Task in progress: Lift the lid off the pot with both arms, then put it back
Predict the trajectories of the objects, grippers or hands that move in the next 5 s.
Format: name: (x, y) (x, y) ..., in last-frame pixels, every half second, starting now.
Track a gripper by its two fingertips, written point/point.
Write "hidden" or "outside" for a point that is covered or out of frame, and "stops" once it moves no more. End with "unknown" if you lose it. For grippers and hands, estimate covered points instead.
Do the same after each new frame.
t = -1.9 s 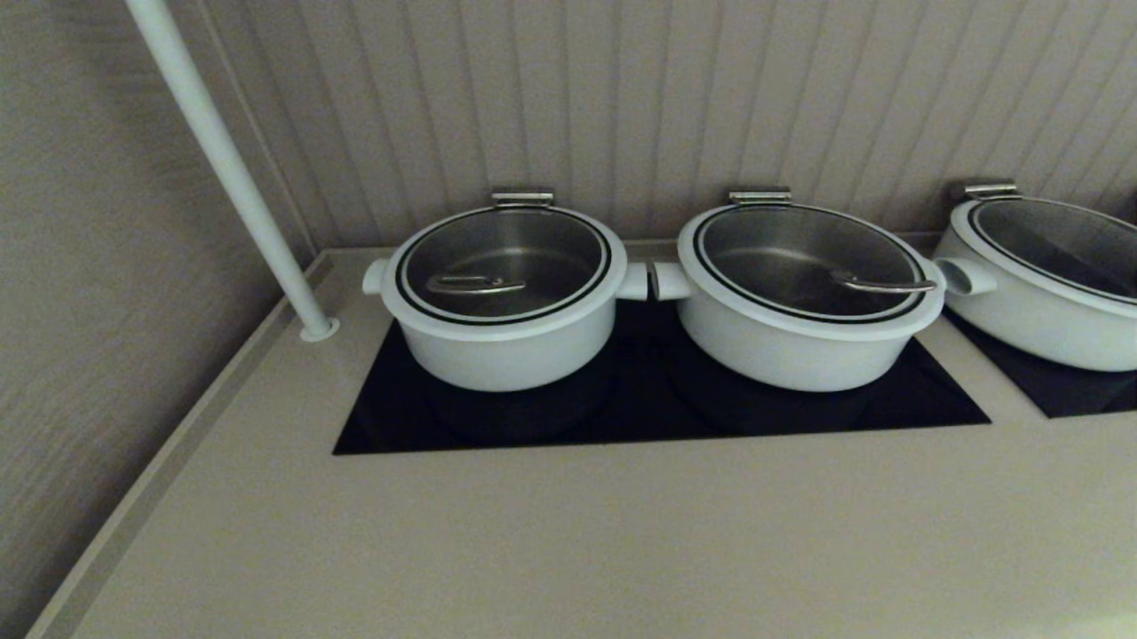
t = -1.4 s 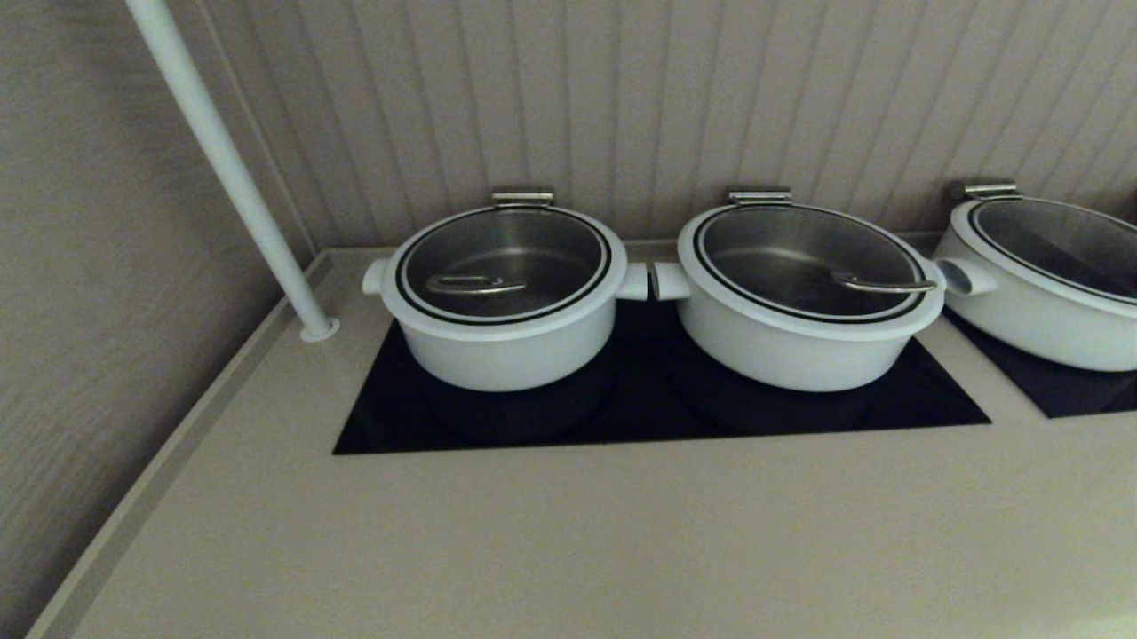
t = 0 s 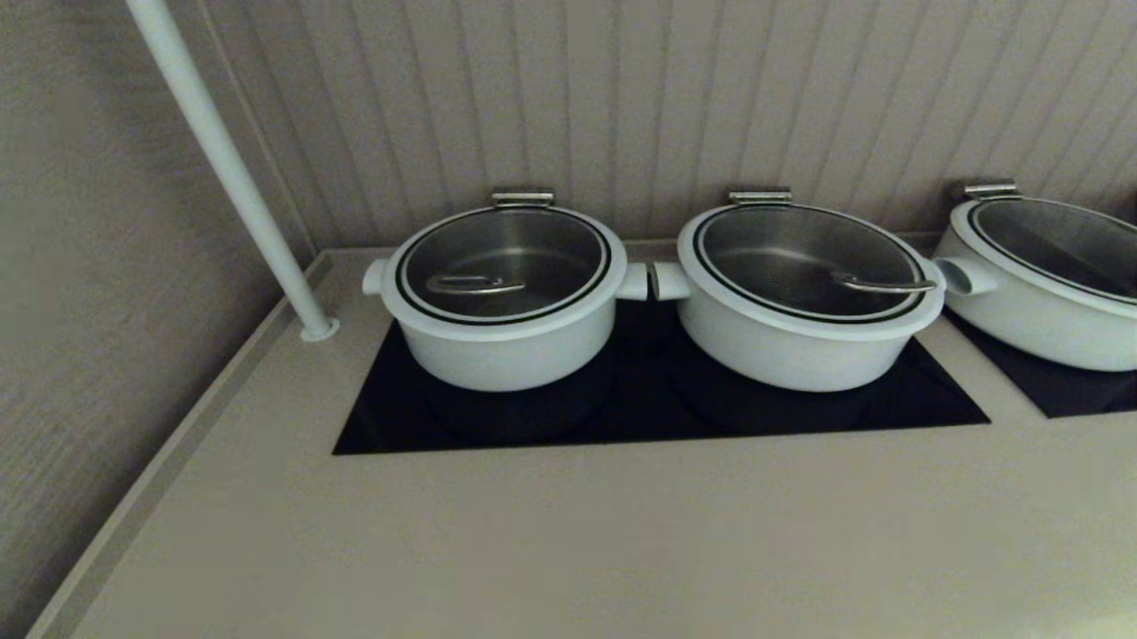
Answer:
robot's left gripper: outside outside (21, 539)/(23, 545) (164, 542)/(165, 548) (267, 548)/(268, 554) (344, 488)/(345, 492) (388, 437)/(390, 441) (446, 386)/(448, 389) (502, 375)/(504, 378) (510, 360)/(512, 362) (511, 366)/(513, 367)

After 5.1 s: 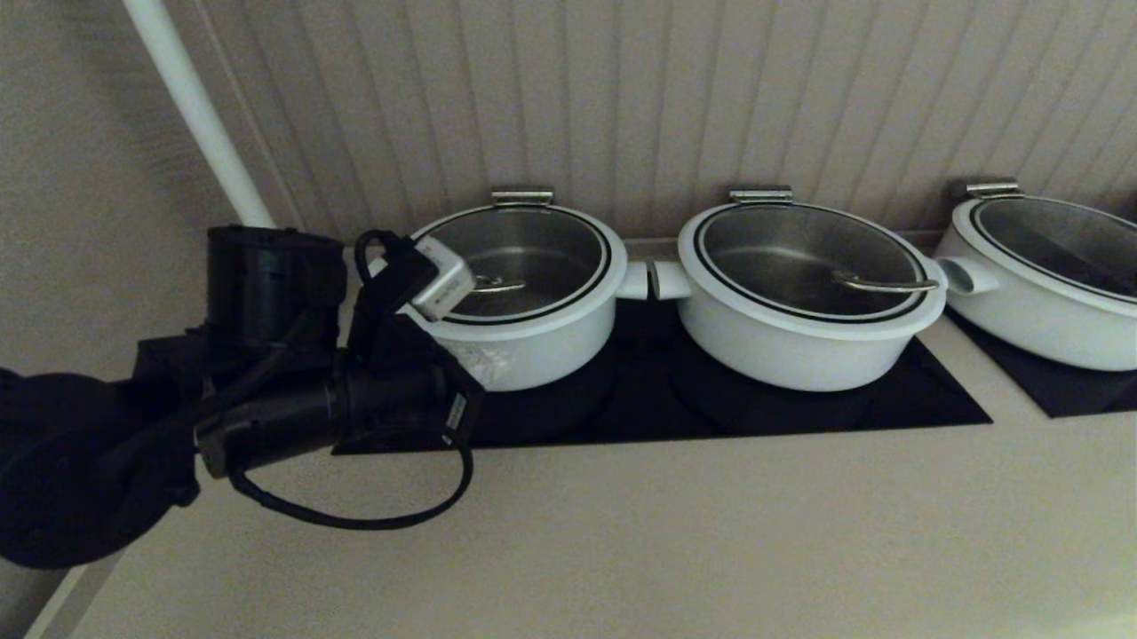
robot's left gripper: (510, 359)/(512, 360) (510, 334)/(512, 336) (497, 332)/(500, 334) (496, 334)/(498, 335) (497, 302)/(500, 303) (497, 309)/(499, 310) (475, 310)/(477, 312) (474, 292)/(476, 293) (477, 282)/(480, 283) (476, 253)/(478, 254) (472, 243)/(475, 244)

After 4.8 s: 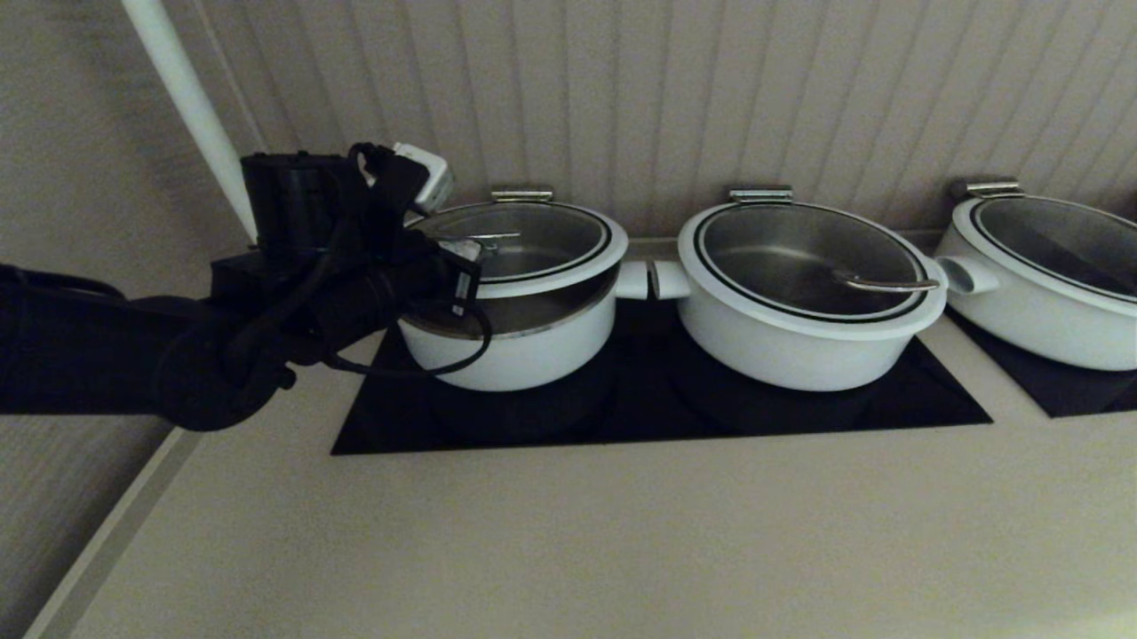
robot's right gripper: outside outside outside (1118, 571)/(1122, 567) (1033, 525)/(1035, 521) (933, 476)/(934, 471) (843, 434)/(844, 429) (767, 372)/(769, 368) (727, 380)/(728, 376) (707, 374)/(708, 370) (694, 342)/(696, 339)

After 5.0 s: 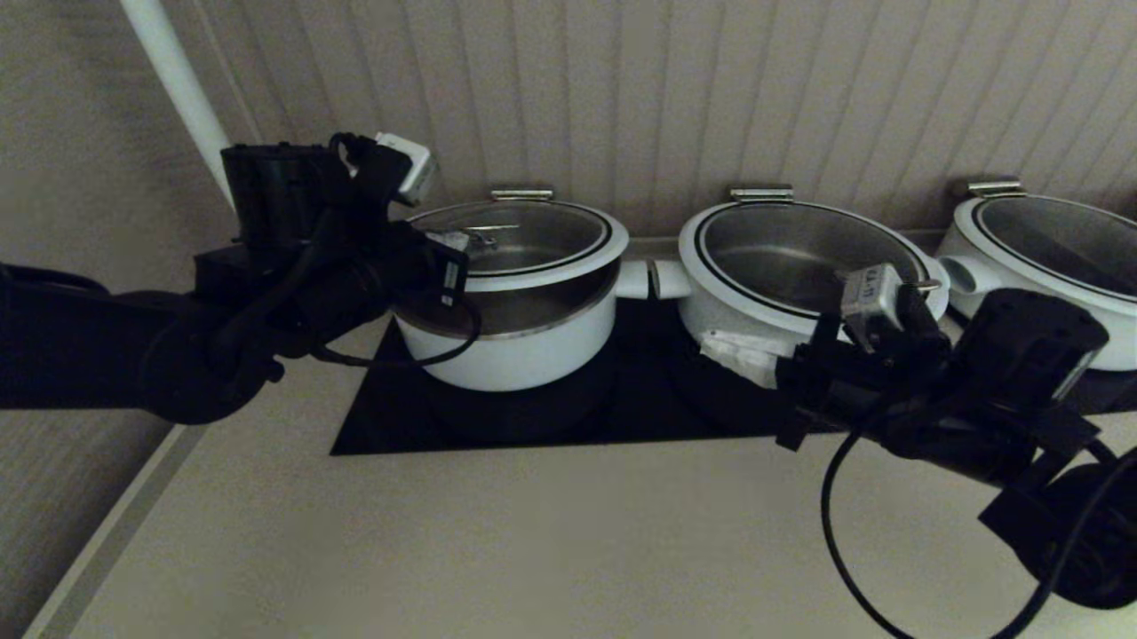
robot's right gripper: (694, 342)/(696, 339) (680, 334)/(682, 331) (665, 324)/(667, 322) (644, 318)/(645, 316) (633, 310)/(635, 308) (626, 296)/(628, 294) (620, 284)/(622, 282) (603, 299)/(605, 297) (603, 307)/(605, 305) (603, 282)/(605, 280) (600, 270)/(602, 268)

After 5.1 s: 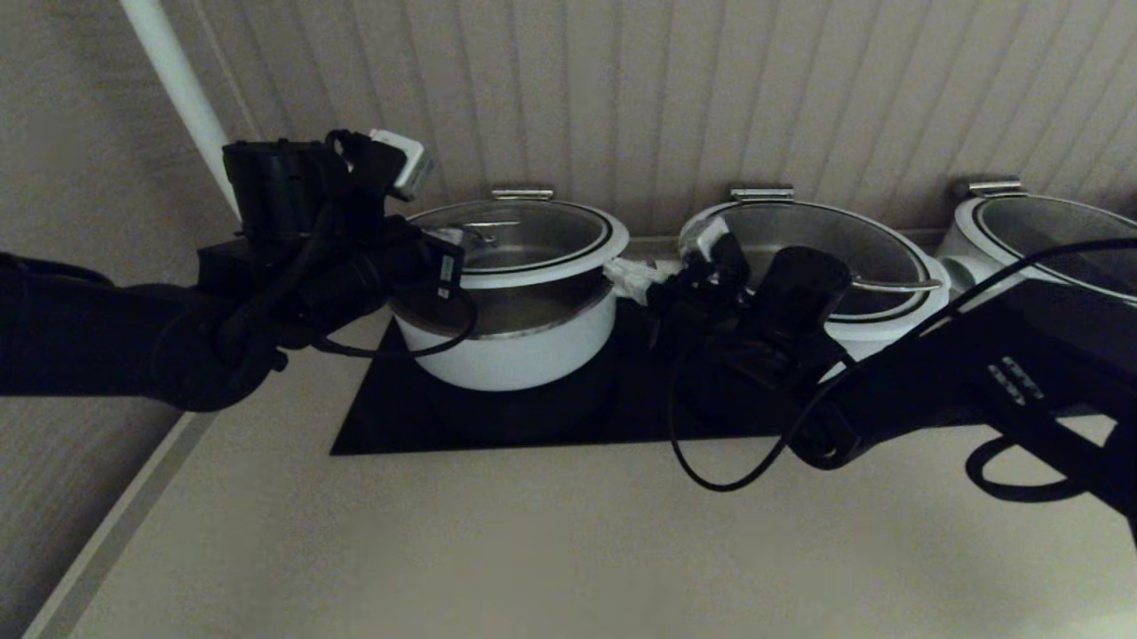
robot's left gripper: (453, 232)/(456, 233) (453, 232)/(456, 233) (455, 234)/(457, 235) (455, 235)/(457, 235) (453, 232)/(456, 233) (453, 229)/(455, 230) (449, 242)/(451, 243) (439, 244)/(442, 245) (415, 229)/(418, 230) (384, 260)/(387, 261) (372, 314)/(376, 315)
robot's right gripper: (599, 266)/(601, 264) (591, 264)/(594, 262) (575, 296)/(577, 294) (577, 295)/(579, 293) (569, 277)/(571, 275) (564, 259)/(566, 257) (561, 253)/(563, 251) (561, 255)/(563, 253) (561, 251)/(563, 250) (561, 248)/(564, 246) (560, 242)/(562, 240)

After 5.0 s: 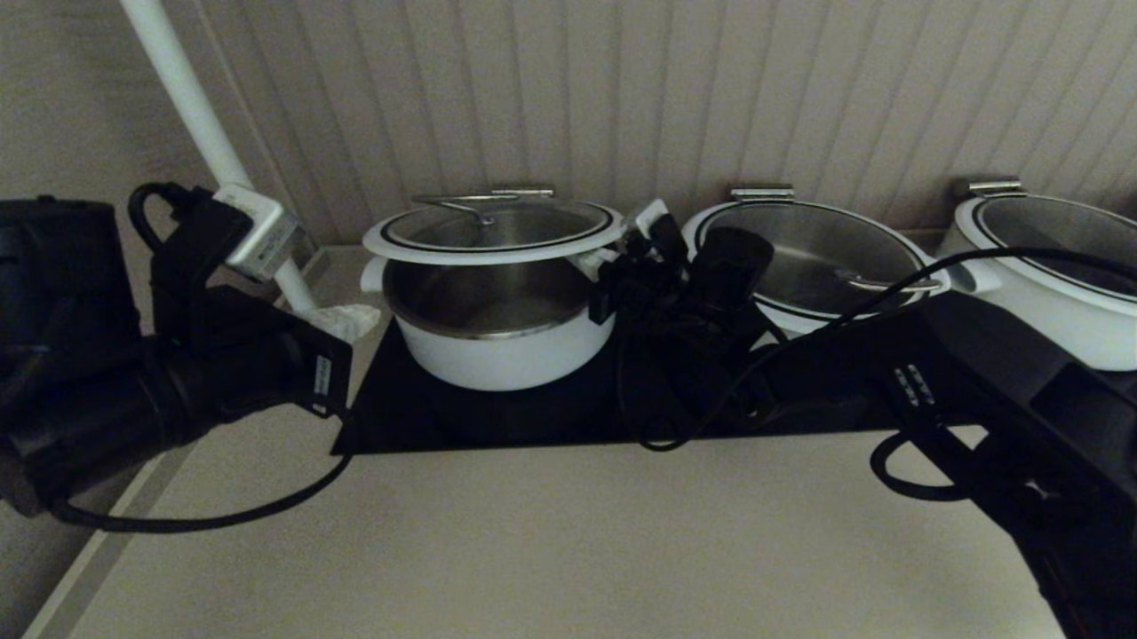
robot's left gripper: (372, 314)/(376, 315) (376, 352)/(379, 353) (410, 325)/(413, 326) (438, 309)/(440, 310) (448, 288)/(451, 288) (452, 284)/(455, 285) (451, 270)/(454, 271) (443, 267)/(446, 267) (446, 247)/(448, 247) stops
robot's right gripper: (560, 242)/(562, 240) (560, 244)/(562, 243) (560, 242)/(562, 240) (557, 238)/(560, 237) (557, 239)/(559, 238) (557, 238)/(559, 237) (557, 235)/(559, 234) (557, 233)/(559, 231) (556, 228)/(559, 226) (557, 243)/(559, 241) (569, 272)/(571, 270)

